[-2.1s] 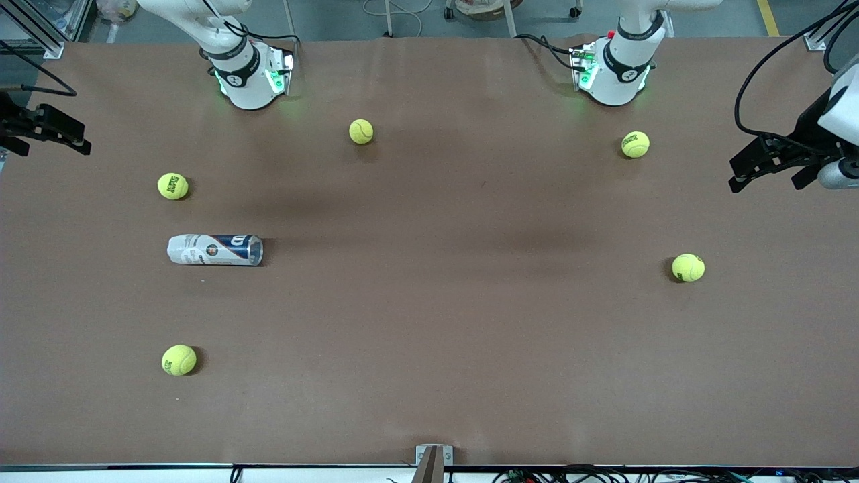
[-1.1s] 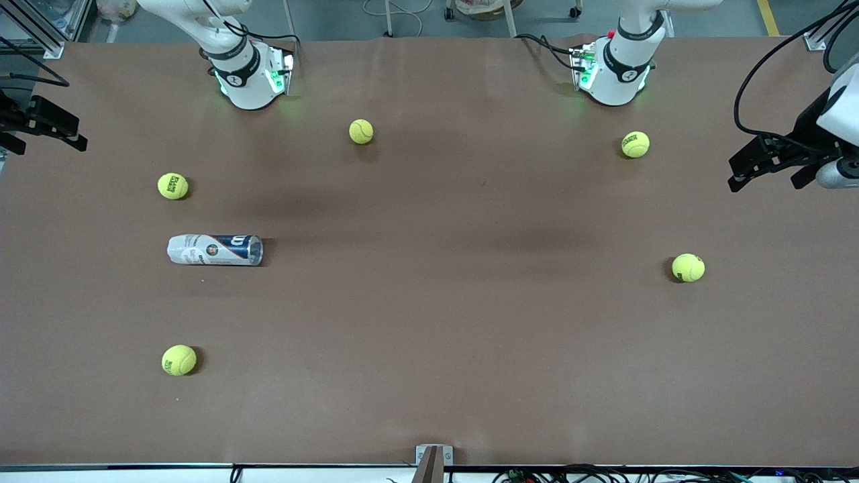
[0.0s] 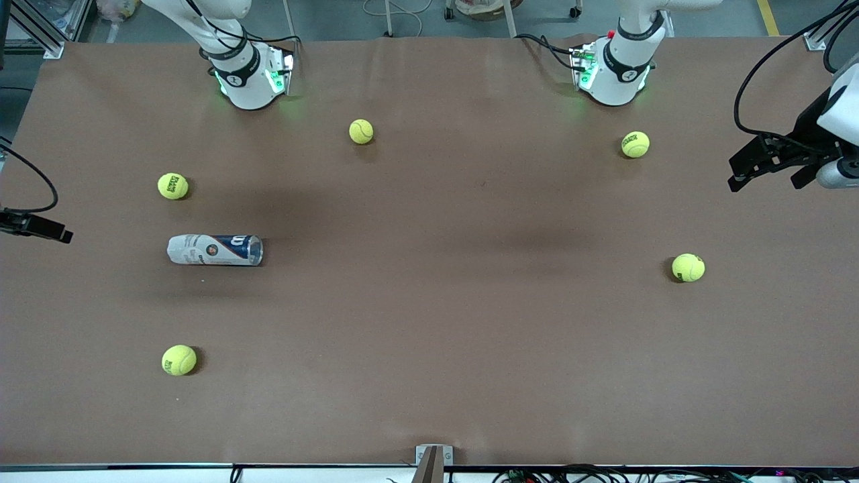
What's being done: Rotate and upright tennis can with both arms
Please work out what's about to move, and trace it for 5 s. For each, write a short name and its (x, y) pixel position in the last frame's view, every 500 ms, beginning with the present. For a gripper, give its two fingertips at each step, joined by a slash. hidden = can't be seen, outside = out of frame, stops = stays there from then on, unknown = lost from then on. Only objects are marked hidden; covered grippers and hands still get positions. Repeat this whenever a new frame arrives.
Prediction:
white and blue tennis can: (215, 250) (215, 250) (215, 250) (215, 250) (215, 250) (215, 249) (224, 248) (238, 247) (297, 246) (355, 245) (410, 246)
robot's left gripper: (733, 187)/(791, 185) (733, 187)/(791, 184) (733, 187)/(791, 184) (733, 187)/(791, 184) (733, 187)/(790, 184) (731, 185)/(789, 182) (731, 185)/(789, 182) (731, 185)/(789, 181) (731, 185)/(789, 181) (729, 183)/(787, 180) (698, 189)/(752, 187)
robot's right gripper: (22, 230)/(68, 238) (82, 219)/(99, 258) (139, 223)/(144, 264) (184, 224)/(185, 261) (202, 226)/(200, 261) (209, 234)/(206, 267) (214, 240)/(212, 264) (231, 235)/(230, 257) (294, 234)/(292, 257) (351, 233)/(351, 256) (408, 239)/(410, 261)

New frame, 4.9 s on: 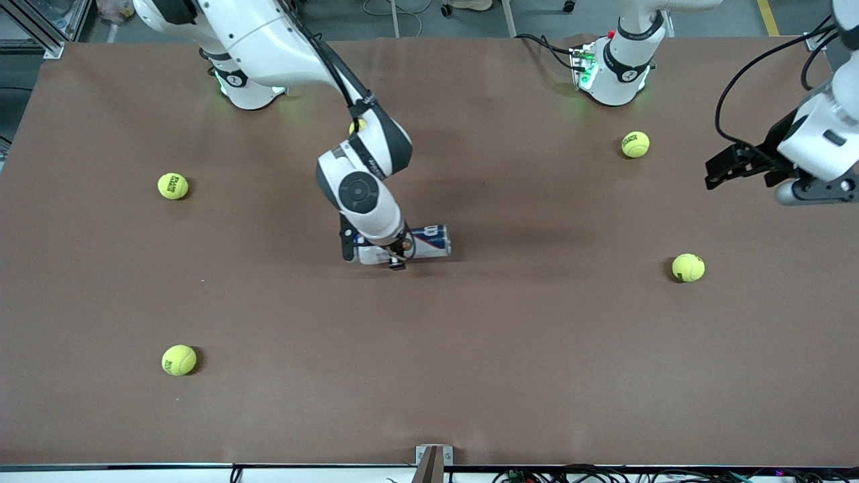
white and blue tennis can: (404, 244) (446, 256) (464, 255) (464, 259) (464, 259) (464, 259) (464, 259) (464, 264) (488, 266) (469, 248) (450, 230)
robot's left gripper: (708, 185)/(762, 183) (620, 203)/(669, 204) (549, 227)/(584, 226) (517, 255)/(541, 251) (509, 255)/(523, 254) (505, 257)/(515, 259) (489, 258)/(497, 260) (490, 267)/(492, 267) (505, 272)/(506, 271) (481, 256)/(483, 256) (442, 236)/(444, 235)
robot's right gripper: (400, 238)/(402, 260) (440, 251)/(442, 272) (459, 248)/(461, 271) (456, 246)/(460, 277) (457, 241)/(461, 274) (436, 243)/(442, 278) (351, 249)/(366, 289) (219, 266)/(250, 298) (100, 272)/(139, 288) (63, 277)/(110, 280) (44, 279)/(94, 281)

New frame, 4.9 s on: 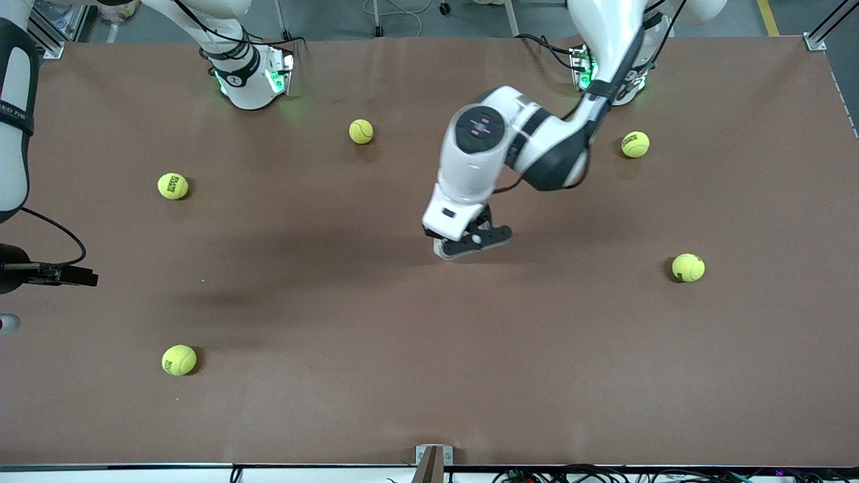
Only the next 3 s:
white and blue tennis can: (452, 232) (438, 221) stops
robot's left gripper: (448, 238)/(450, 238) (422, 224)/(424, 223) (411, 225)/(431, 220) (404, 219)/(446, 208) (522, 232)/(572, 221) (691, 217)/(751, 211) (759, 183)/(822, 181)
robot's right gripper: (44, 278)/(93, 281) (47, 266)/(99, 265) (49, 251)/(102, 250) (37, 236)/(92, 236) (29, 201)/(85, 202) (22, 172)/(78, 173) (13, 161)/(71, 161)

